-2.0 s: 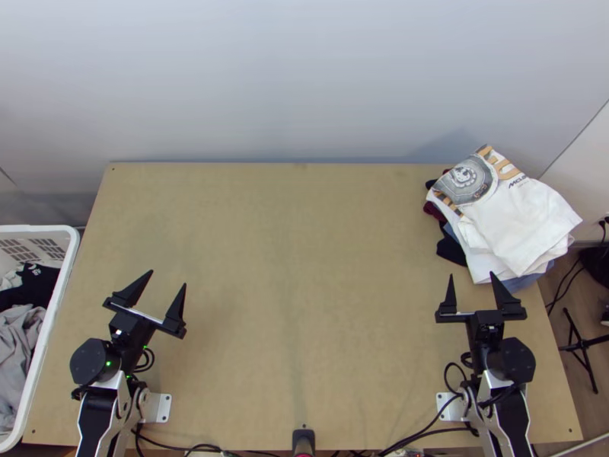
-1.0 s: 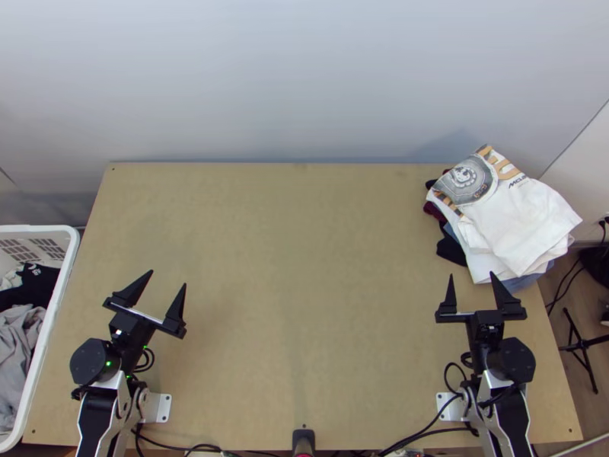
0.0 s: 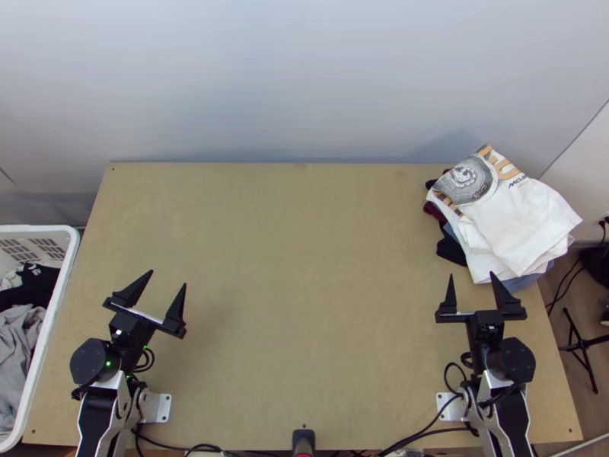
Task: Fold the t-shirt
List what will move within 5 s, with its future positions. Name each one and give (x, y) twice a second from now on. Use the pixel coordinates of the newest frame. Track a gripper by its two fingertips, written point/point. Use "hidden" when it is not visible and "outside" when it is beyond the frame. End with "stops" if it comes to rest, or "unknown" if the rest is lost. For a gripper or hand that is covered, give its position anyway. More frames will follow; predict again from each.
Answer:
light gray t-shirt: (13, 362) (13, 362) (13, 362) (13, 362) (13, 362) (13, 362) (13, 362) (13, 362) (13, 361) (13, 360) (13, 337)
robot's left gripper: (159, 274)/(192, 288) (161, 274)/(194, 289) (169, 276)/(200, 292) (169, 276)/(199, 292) (136, 252)/(171, 263) (54, 250)/(95, 246) outside/(17, 293) outside/(5, 317) outside/(9, 331) (1, 344)/(5, 341) outside
robot's right gripper: (449, 274)/(491, 271) (449, 274)/(491, 271) (448, 274)/(491, 271) (450, 274)/(492, 272) (471, 247)/(517, 249) (476, 195)/(523, 201) (452, 169)/(498, 174) (433, 167)/(479, 168) (420, 170)/(464, 169) (415, 168)/(459, 165) (420, 174)/(463, 172)

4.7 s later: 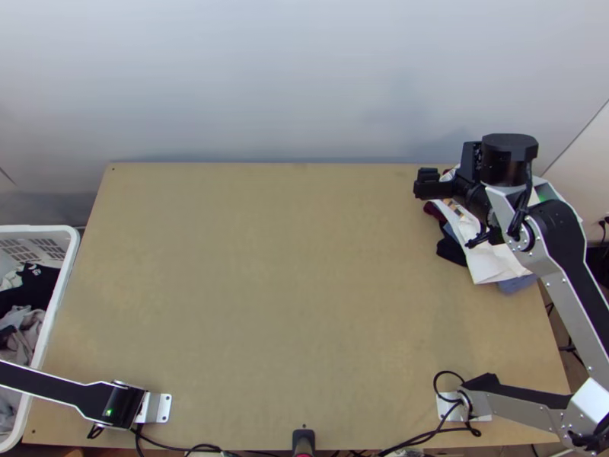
light gray t-shirt: (13, 360) (13, 322) (41, 296) (110, 288) (180, 280) (210, 279) (214, 284) stops
robot's left gripper: (4, 344)/(4, 344) outside (79, 221)/(79, 221) (209, 237)/(210, 238) (308, 221)/(308, 221) (331, 226)/(357, 249) (278, 247)/(295, 262) (211, 240)/(235, 253) (133, 248)/(159, 257) (106, 253)/(132, 263) (104, 258)/(131, 267)
robot's right gripper: (415, 168)/(459, 165) (425, 185)/(468, 183) (452, 219)/(494, 222) (473, 255)/(516, 262) (487, 274)/(529, 285) (486, 277)/(529, 289) (471, 274)/(512, 283) (430, 269)/(467, 269) (378, 271)/(410, 262) (351, 257)/(381, 247) (342, 262)/(363, 252)

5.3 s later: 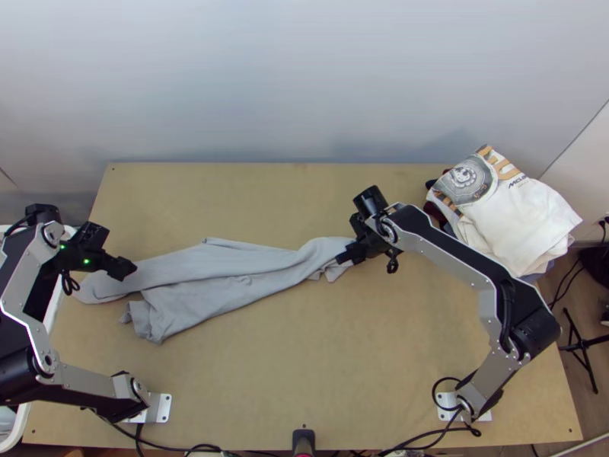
light gray t-shirt: (215, 283) (215, 283) (215, 283) (208, 259) (201, 236) (206, 237) (214, 245) (214, 247) (209, 247) stops
robot's left gripper: (113, 260)/(138, 270) (120, 264)/(141, 274) (132, 271)/(133, 272) (106, 236)/(106, 236) (55, 185)/(55, 185) (93, 248)/(93, 248) (75, 233)/(75, 233) (82, 208)/(82, 208) (69, 214)/(69, 214) (77, 227)/(77, 227) (82, 234)/(84, 234)
robot's right gripper: (349, 258)/(356, 255) (351, 255)/(351, 255) (351, 253)/(351, 253) (366, 229)/(366, 229) (388, 216)/(389, 216) (382, 279)/(382, 279) (382, 239)/(382, 239) (365, 247)/(392, 235) (349, 253)/(374, 241) (324, 238)/(340, 229) (317, 238)/(327, 233)

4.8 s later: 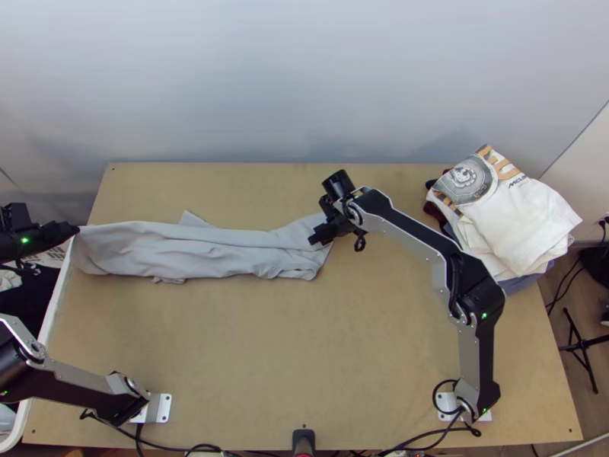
light gray t-shirt: (207, 250) (207, 251) (213, 255) (220, 258) (222, 258) (222, 258) (222, 258) (222, 258) (211, 243) (192, 217) (210, 257)
robot's left gripper: (80, 230)/(80, 230) (89, 247)/(94, 245) (83, 226)/(102, 221) (129, 215)/(147, 213) (135, 235)/(150, 238) (136, 235)/(151, 240) (118, 223)/(141, 233) (117, 232)/(133, 239) (114, 222)/(114, 222) (42, 190)/(42, 190) (156, 298)/(167, 307)
robot's right gripper: (318, 238)/(330, 231) (320, 237)/(321, 236) (338, 257)/(338, 256) (356, 264)/(356, 264) (347, 261)/(347, 261) (345, 259)/(346, 259) (345, 261)/(345, 261) (344, 261)/(345, 261) (348, 246)/(348, 246) (356, 188)/(357, 188) (359, 259)/(360, 259)

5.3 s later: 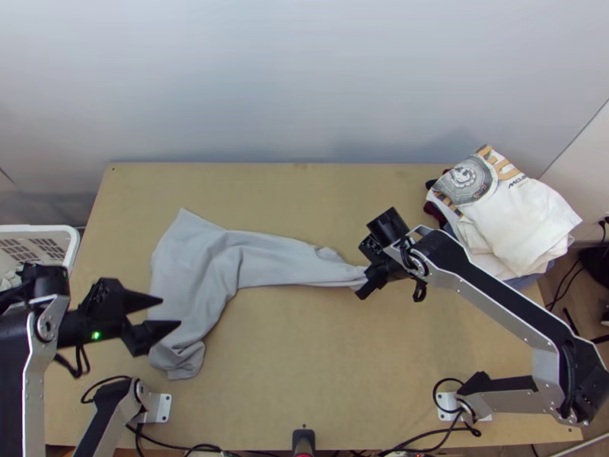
light gray t-shirt: (221, 281) (221, 281) (221, 281) (221, 281) (221, 281) (221, 281) (221, 279) (223, 272) (230, 230) (236, 187) (264, 218)
robot's left gripper: (163, 301)/(182, 324) (146, 236)/(168, 247) (145, 233)/(166, 243) (168, 203)/(188, 213) (180, 201)/(198, 212) (181, 207)/(197, 218) (185, 212)/(191, 216) (174, 197)/(174, 197) (100, 139)/(100, 139) (19, 105)/(19, 105) outside
robot's right gripper: (369, 274)/(369, 274) (366, 271)/(367, 271) (362, 268)/(363, 267) (360, 267)/(360, 267) (360, 266)/(361, 266) (360, 265)/(361, 265) (360, 265)/(361, 265) (364, 247)/(364, 246) (386, 185)/(387, 185) (432, 128)/(433, 128) (550, 132)/(551, 132)

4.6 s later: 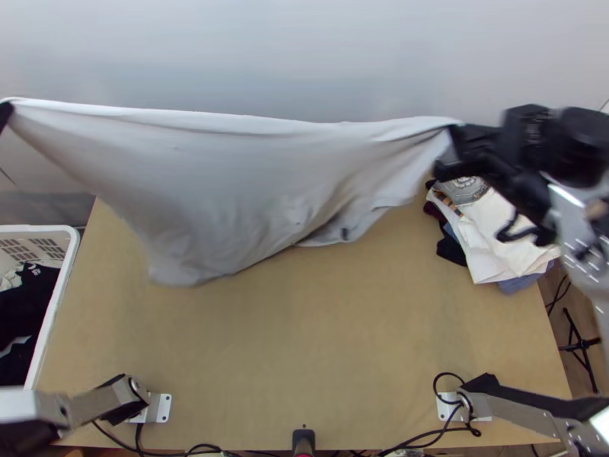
light gray t-shirt: (238, 179) (270, 228) (302, 277) (325, 309) (307, 275) (300, 253) (301, 245) (303, 260) (304, 266) stops
robot's left gripper: (10, 106)/(10, 106) outside (30, 196)/(32, 196) (66, 260)/(68, 261) (84, 203)/(85, 203) (140, 171)/(141, 170) (158, 166)/(159, 166) (178, 202)/(179, 202) (186, 223)/(187, 224) (184, 236)/(199, 240) (175, 231)/(201, 239)
robot's right gripper: (450, 120)/(451, 120) (570, 148)/(571, 148) outside outside (505, 208)/(506, 208) (446, 170)/(446, 169) (427, 159)/(428, 159) (418, 183)/(419, 183) (412, 212)/(412, 212) (407, 229)/(416, 226) (406, 234)/(438, 225)

